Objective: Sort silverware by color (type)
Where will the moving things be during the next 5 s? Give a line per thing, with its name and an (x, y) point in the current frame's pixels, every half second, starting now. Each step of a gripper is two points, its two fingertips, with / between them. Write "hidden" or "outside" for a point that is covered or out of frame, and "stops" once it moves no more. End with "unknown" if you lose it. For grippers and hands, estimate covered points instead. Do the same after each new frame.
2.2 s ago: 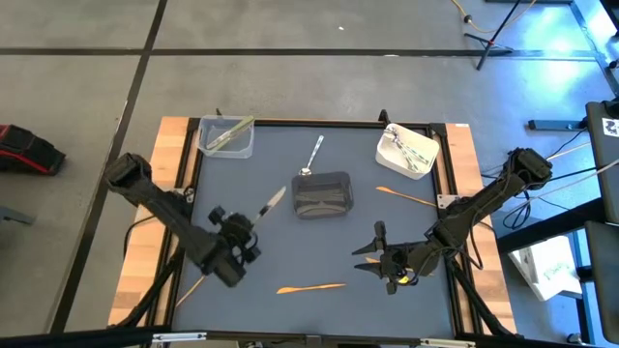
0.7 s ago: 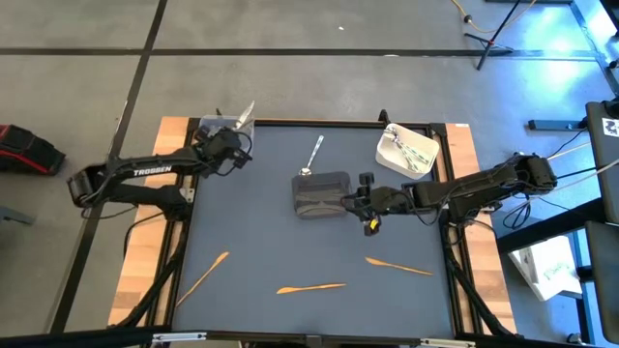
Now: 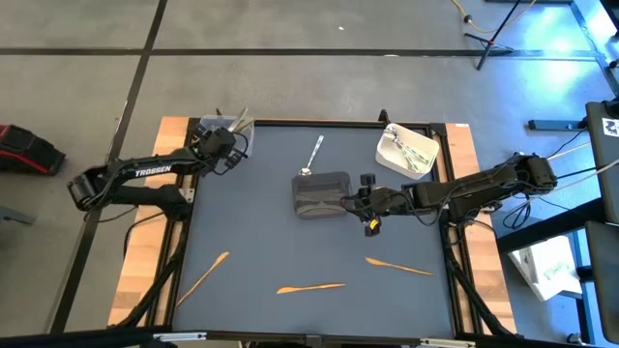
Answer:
robot's left gripper: (218, 134)/(225, 139) (225, 142)/(232, 147) (214, 138)/(222, 143) (215, 140)/(222, 145) (217, 143)/(218, 144) (221, 135)/(223, 136) (228, 128)/(229, 129) (225, 130)/(226, 131) (221, 132)/(226, 136) (247, 131)/(253, 137) (289, 182)/(290, 191)
robot's right gripper: (347, 209)/(347, 199) (347, 209)/(347, 199) (347, 209)/(347, 199) (347, 209)/(346, 199) (347, 209)/(346, 199) (347, 209)/(346, 199) (348, 210)/(348, 200) (348, 209)/(348, 200) (348, 210)/(348, 201) (355, 208)/(355, 198) (377, 233)/(375, 223)

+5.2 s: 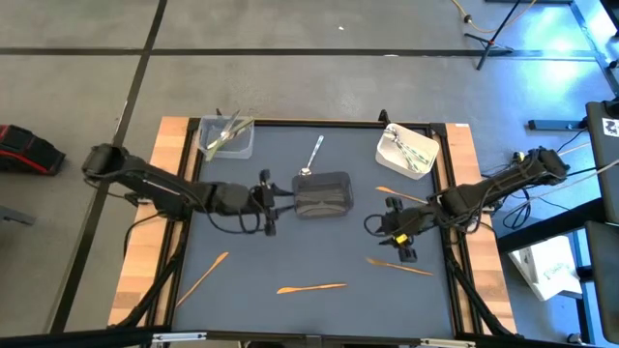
orange knife: (398, 267) (398, 267) (398, 267) (398, 267) (389, 265) (380, 264) (367, 254) (339, 215) (322, 191) (320, 189) (315, 188)
robot's left gripper: (297, 196)/(298, 206) (319, 250)/(318, 261) (313, 272)/(312, 283) (311, 272)/(311, 283) (312, 269)/(312, 280) (313, 268)/(313, 279) (306, 262)/(307, 273) (301, 258)/(302, 268) (284, 243)/(286, 253) (271, 218)/(273, 227) (257, 195)/(261, 204)
robot's right gripper: (380, 244)/(377, 234) (397, 269)/(395, 259) (401, 276)/(401, 266) (405, 271)/(405, 265) (402, 269)/(402, 268) (397, 273)/(397, 272) (371, 256)/(371, 256) (340, 214)/(340, 214) (321, 191)/(321, 190) (323, 187)/(323, 186) (324, 197)/(325, 187)

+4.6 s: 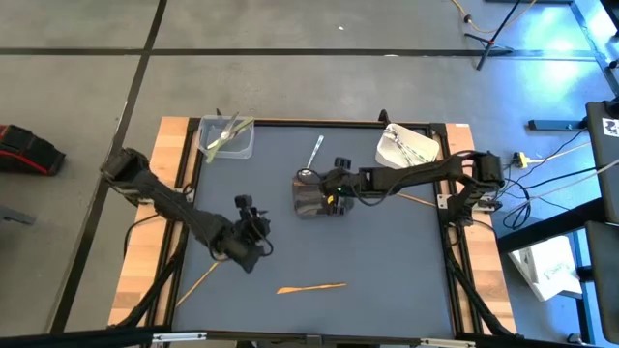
robot's left gripper: (268, 212)/(270, 221) (256, 190)/(260, 198) (254, 152)/(261, 163) (242, 136)/(252, 145) (225, 136)/(234, 145) (243, 137)/(251, 146) (277, 132)/(284, 141) (300, 137)/(307, 145) (312, 150)/(319, 158) (309, 152)/(314, 159) (309, 154)/(311, 158)
robot's right gripper: (323, 188)/(324, 184) (328, 199)/(329, 189) (333, 170)/(335, 158) (330, 156)/(333, 144) (329, 156)/(331, 144) (330, 160)/(332, 148) stops

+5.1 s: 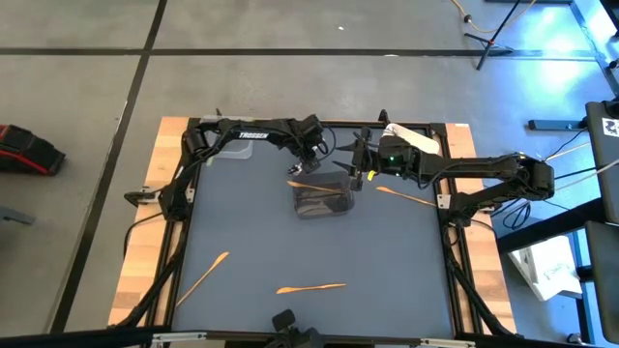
robot's left gripper: (309, 154)/(311, 158) (307, 155)/(307, 155) (302, 156)/(302, 156) (301, 155)/(304, 161) (301, 158)/(304, 164) (302, 160)/(304, 167) (290, 160)/(292, 167) (287, 162)/(289, 169) (274, 173)/(275, 180) (280, 170)/(280, 178) (291, 164)/(291, 172)
robot's right gripper: (333, 160)/(335, 149) (333, 160)/(335, 149) (333, 161)/(335, 150) (333, 162)/(336, 150) (333, 161)/(336, 150) (333, 162)/(336, 150) (341, 155)/(345, 145) (344, 149)/(348, 139) (343, 151)/(347, 142) (337, 150)/(341, 140) (337, 149)/(341, 139)

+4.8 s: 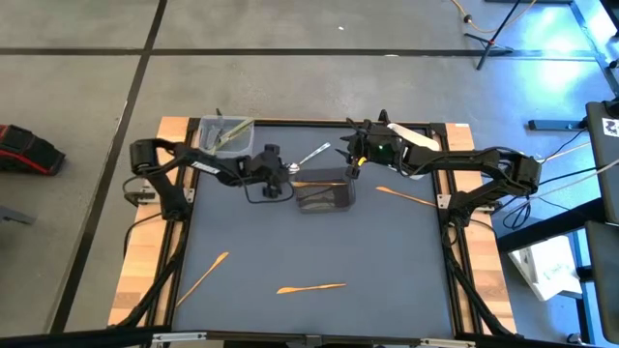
silver spoon with patterned handle: (308, 158) (310, 157) (306, 156) (301, 159) (304, 174) (306, 186) (306, 189) (306, 189) (311, 186) (332, 172) (373, 152)
robot's left gripper: (287, 165)/(287, 173) (293, 166)/(292, 173) (291, 169)/(291, 169) (283, 171)/(283, 171) (283, 184)/(283, 184) (287, 201)/(287, 201) (286, 202)/(286, 202) (286, 202)/(286, 202) (287, 198)/(287, 200) (282, 190)/(283, 199) (282, 190)/(283, 199)
robot's right gripper: (336, 149)/(340, 139) (337, 150)/(341, 140) (337, 150)/(341, 140) (330, 155)/(333, 145) (315, 167)/(316, 154) (316, 182)/(315, 165) (313, 185)/(312, 176) (310, 189)/(309, 179) (312, 183)/(312, 182) (335, 167)/(335, 166) (385, 154)/(385, 153)

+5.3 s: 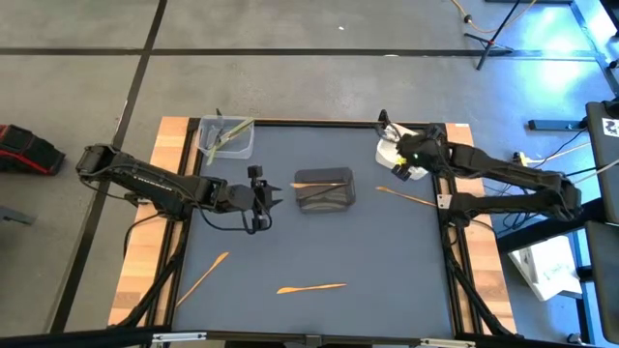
orange knife: (405, 196) (405, 196) (405, 196) (405, 196) (405, 196) (405, 196) (405, 196) (405, 195) (404, 194) (387, 185) (358, 181)
robot's left gripper: (282, 190)/(283, 199) (282, 190)/(283, 199) (282, 190)/(283, 199) (282, 190)/(283, 199) (282, 193)/(283, 202) (282, 206)/(282, 215) stops
robot's right gripper: (402, 144)/(403, 144) (408, 151)/(408, 150) (409, 150)/(410, 148) (407, 150)/(414, 142) (393, 193)/(397, 184) (408, 196)/(413, 188) (407, 196)/(409, 192) (407, 199)/(407, 197) (402, 195)/(402, 194) (392, 186)/(392, 186) (352, 181)/(352, 181)

